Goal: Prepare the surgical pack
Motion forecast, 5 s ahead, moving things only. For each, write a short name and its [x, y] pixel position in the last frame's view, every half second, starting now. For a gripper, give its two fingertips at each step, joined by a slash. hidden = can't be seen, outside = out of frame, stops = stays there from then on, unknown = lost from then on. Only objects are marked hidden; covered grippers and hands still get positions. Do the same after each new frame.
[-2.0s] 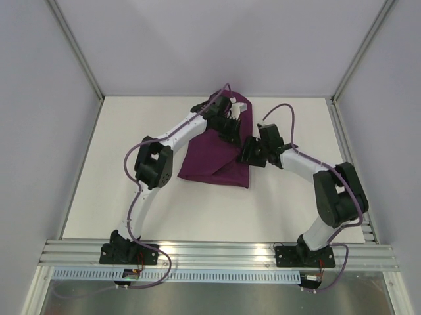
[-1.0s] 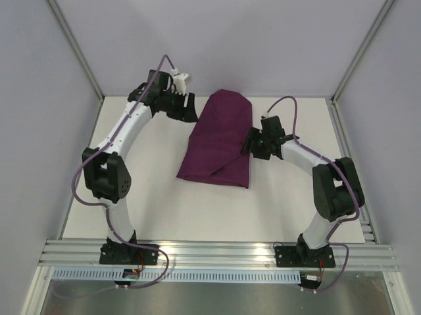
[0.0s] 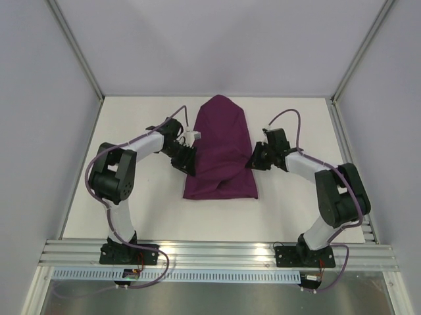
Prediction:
purple cloth-wrapped pack: [221, 152] [223, 167] [222, 167] stops
robot's left gripper: [191, 174]/[195, 175] [190, 179]/[196, 184] [190, 131]/[204, 137] [193, 136]/[201, 139] [197, 138]/[197, 138] [195, 135]/[196, 136] [187, 120]/[196, 124] [200, 131]/[209, 139] [193, 129]/[203, 137] [188, 132]/[191, 134] [190, 130]/[190, 130]
robot's right gripper: [246, 166]/[247, 166] [248, 174]/[258, 176] [251, 164]/[258, 164] [247, 166]/[254, 166] [249, 170]/[249, 170] stops

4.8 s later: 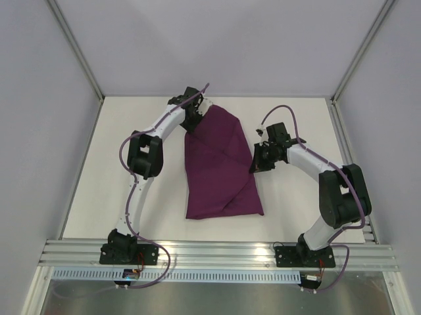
purple cloth-wrapped pack: [220, 165] [220, 165] [220, 165] [220, 165] [220, 165] [220, 165] [220, 165] [220, 161] [222, 173] [224, 187] [222, 190]
robot's left gripper: [190, 131]/[190, 131] [187, 122]/[197, 130] [197, 158]/[201, 162] [194, 168]/[199, 172] [177, 126]/[188, 130] [185, 134]/[193, 136] [192, 135]/[192, 135] [192, 126]/[192, 126] [189, 146]/[189, 146] [190, 181]/[190, 181] [187, 186]/[187, 186]
robot's right gripper: [250, 171]/[250, 171] [249, 168]/[257, 169] [249, 169]/[249, 169] [249, 170]/[249, 170] [243, 122]/[252, 125] [241, 132]/[247, 134] [240, 131]/[241, 131] [244, 125]/[244, 125] [254, 146]/[254, 146] [260, 185]/[260, 185] [260, 174]/[276, 181]

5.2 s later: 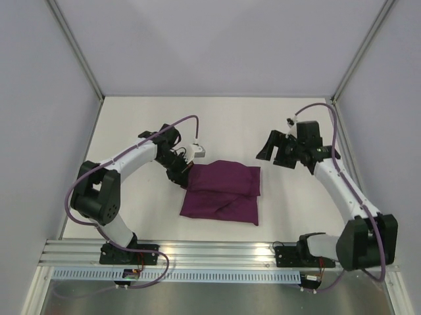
purple cloth-wrapped pack: [222, 192] [222, 192] [222, 192] [222, 191] [222, 189] [221, 191] [221, 194] [222, 196] [223, 198] [223, 195] [221, 179]
robot's left gripper: [187, 186]/[187, 186] [187, 187]/[187, 187] [187, 187]/[187, 187] [187, 187]/[187, 187] [187, 187]/[187, 187] [187, 187]/[187, 187] [182, 186]/[184, 193] [181, 183]/[185, 191] [183, 183]/[188, 190] [189, 189]/[189, 189] [186, 172]/[186, 172]
robot's right gripper: [257, 157]/[273, 163] [233, 156]/[243, 161] [225, 156]/[230, 159] [224, 162]/[230, 167] [224, 160]/[224, 160] [227, 160]/[227, 160] [227, 206]/[227, 206] [226, 236]/[236, 232] [249, 192]/[258, 193] [253, 197]/[253, 197] [250, 175]/[250, 175]

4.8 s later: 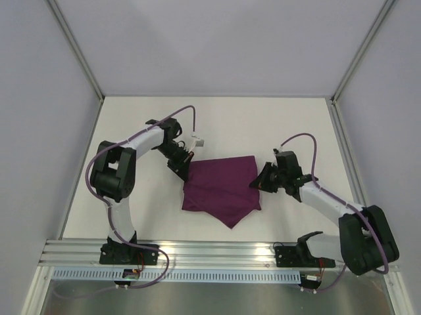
purple cloth-wrapped pack: [222, 188] [221, 166] [220, 165] [220, 165] [220, 165] [220, 165] [219, 163] stops
robot's left gripper: [187, 181]/[187, 181] [181, 160]/[185, 166] [196, 167]/[197, 188] [199, 176]/[199, 188] [201, 179]/[201, 185] [201, 182]/[201, 182] [203, 179]/[203, 179] [203, 178]/[203, 178] [202, 177]/[202, 177] [200, 181]/[200, 181] [197, 185]/[197, 193]
robot's right gripper: [252, 185]/[252, 185] [247, 157]/[255, 160] [253, 174]/[264, 178] [244, 185]/[247, 186] [234, 188]/[236, 188] [228, 191]/[229, 192] [216, 187]/[216, 188] [212, 172]/[212, 172] [221, 162]/[221, 162] [236, 165]/[236, 165] [255, 173]/[256, 173]

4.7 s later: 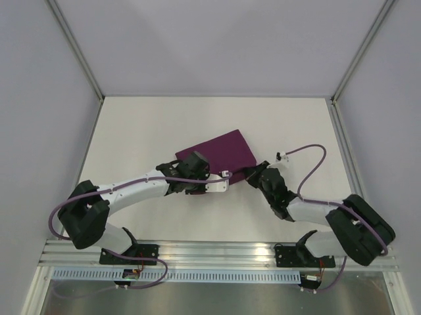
purple cloth-wrapped pack: [216, 161] [216, 162] [215, 163] [216, 163] [216, 163] [217, 164] [219, 167] [214, 169] [181, 170] [139, 173] [106, 174]
robot's left gripper: [199, 184]/[199, 184] [202, 181]/[200, 197] [210, 187]/[210, 188] [206, 187]/[206, 189] [190, 160]/[192, 168] [184, 174]/[187, 181] [179, 174]/[182, 182] [149, 167]/[155, 176] [137, 162]/[145, 171] [137, 163]/[146, 171] [135, 160]/[144, 168]
robot's right gripper: [245, 168]/[245, 168] [248, 158]/[249, 158] [237, 171]/[237, 171] [255, 167]/[255, 168] [243, 146]/[257, 149] [242, 162]/[249, 164] [245, 166]/[248, 167] [244, 175]/[246, 176] [202, 177]/[205, 178] [156, 184]/[158, 185] [135, 181]/[136, 182]

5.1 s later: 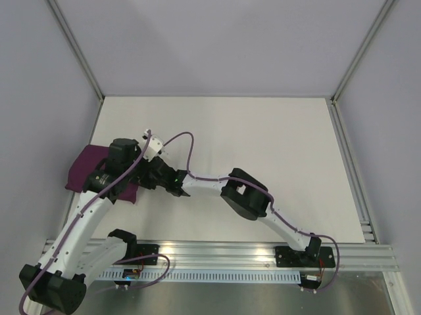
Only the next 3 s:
robot's left gripper: [133, 157]/[143, 166] [130, 155]/[140, 163] [139, 162]/[148, 170] [130, 154]/[142, 163] [125, 167]/[138, 178] [123, 190]/[139, 206] [123, 191]/[140, 207]
robot's right gripper: [133, 179]/[135, 180] [129, 170]/[130, 171] [129, 167]/[132, 169] [145, 163]/[157, 170] [199, 157]/[215, 164] [281, 174]/[302, 184] [283, 179]/[304, 189]

